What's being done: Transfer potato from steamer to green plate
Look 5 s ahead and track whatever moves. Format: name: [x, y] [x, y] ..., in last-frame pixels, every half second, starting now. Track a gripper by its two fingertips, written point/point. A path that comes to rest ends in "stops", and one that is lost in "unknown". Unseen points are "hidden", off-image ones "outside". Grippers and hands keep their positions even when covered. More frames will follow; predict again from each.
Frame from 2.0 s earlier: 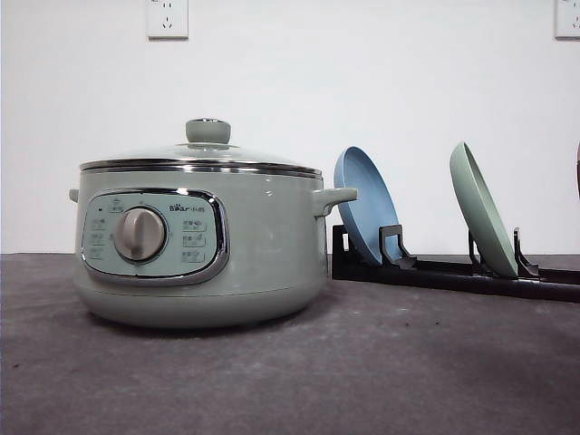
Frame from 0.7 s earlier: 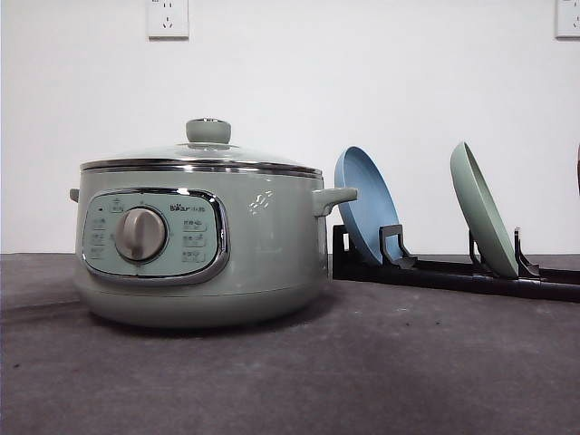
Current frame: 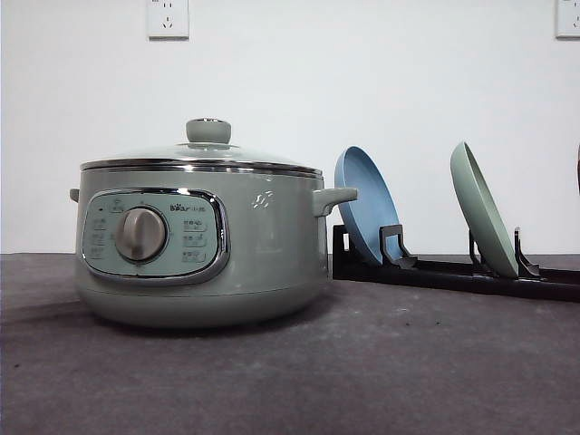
green plate: [484, 210] [484, 210] [484, 210] [484, 210] [484, 210] [484, 210] [484, 210] [481, 202] [486, 112] [538, 53] [548, 59]
right gripper: outside outside outside outside [426, 59]/[492, 98] [437, 125]/[486, 151] [446, 150]/[471, 158] [446, 145]/[460, 145] [445, 63]/[457, 62] outside outside

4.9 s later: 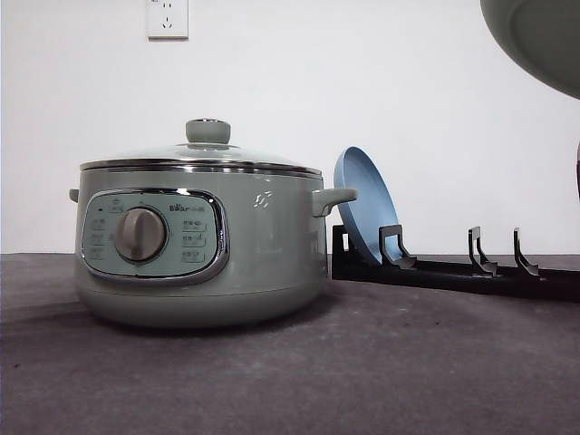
green plate: [553, 33] [526, 166] [499, 301] [490, 341] [489, 354] [489, 360] stops
left gripper: outside outside outside outside outside outside outside [97, 20]/[167, 0] [130, 74]/[203, 51] [169, 123]/[237, 107] [186, 140]/[239, 132]
right gripper: outside [504, 166]/[513, 152] [465, 304]/[475, 290] [444, 361]/[454, 346] [361, 176]/[420, 203] [391, 0]/[466, 39] outside outside outside outside outside

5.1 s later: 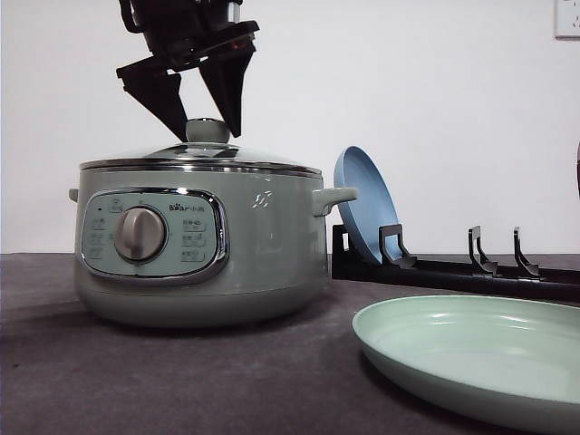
glass steamer lid: [202, 154] [203, 145] [202, 103] [153, 74] [45, 80] [32, 82] [18, 84] [13, 84] stops
left gripper: [188, 142]/[237, 136] [194, 131]/[232, 127] [191, 80]/[229, 74] [139, 48]/[179, 46] [26, 55]/[67, 56] [15, 56]/[48, 58] [4, 57]/[29, 59] [0, 58]/[22, 60] stops
right gripper: outside outside outside outside outside outside [232, 70]/[295, 115] [197, 129]/[256, 156] [178, 195]/[234, 206] [189, 228]/[229, 230] [194, 198]/[225, 193]

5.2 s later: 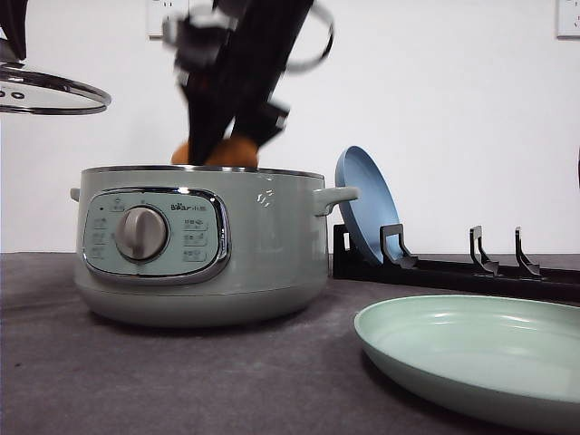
glass steamer lid: [13, 84] [13, 84] [11, 87] [11, 87] [11, 87] [11, 87] [11, 87] [11, 87] [18, 86] [46, 83] [114, 75]
brown potato: [216, 160] [319, 0] hidden [564, 188] [540, 237] [518, 314] [518, 333] stops
left gripper: [0, 58]/[22, 60] [0, 58]/[22, 60] [0, 59]/[20, 61] [0, 59]/[20, 61] [0, 59]/[20, 61] [0, 59]/[20, 61] [0, 59]/[20, 61] [0, 59]/[20, 61] [0, 58]/[31, 60] [21, 54]/[66, 58] [101, 44]/[145, 47]
right gripper: [194, 172]/[227, 165] outside outside [545, 198]/[578, 199] [508, 245]/[559, 244] [476, 323]/[543, 317] [458, 293]/[540, 300] outside outside outside outside

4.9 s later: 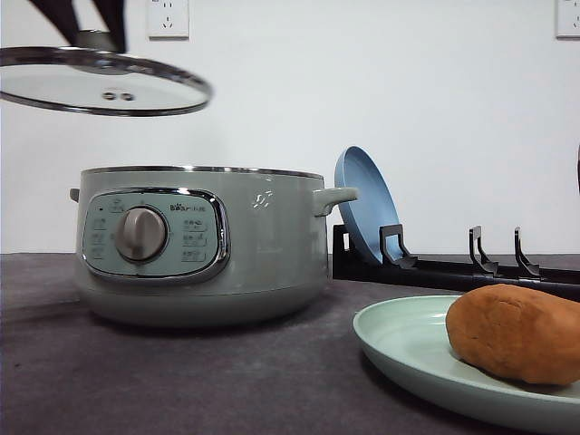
glass steamer lid: [94, 78] [160, 76] [190, 97] [194, 128] [199, 143] [202, 147] [206, 151] stops
left gripper: [79, 48]/[122, 52] [146, 43]/[192, 45] [176, 65]/[222, 68] [183, 101]/[227, 103] [188, 121]/[230, 121] [192, 129]/[232, 128] [195, 137]/[234, 135] [196, 139]/[235, 136] [196, 141]/[235, 138] [191, 130]/[233, 125] [165, 60]/[225, 38]

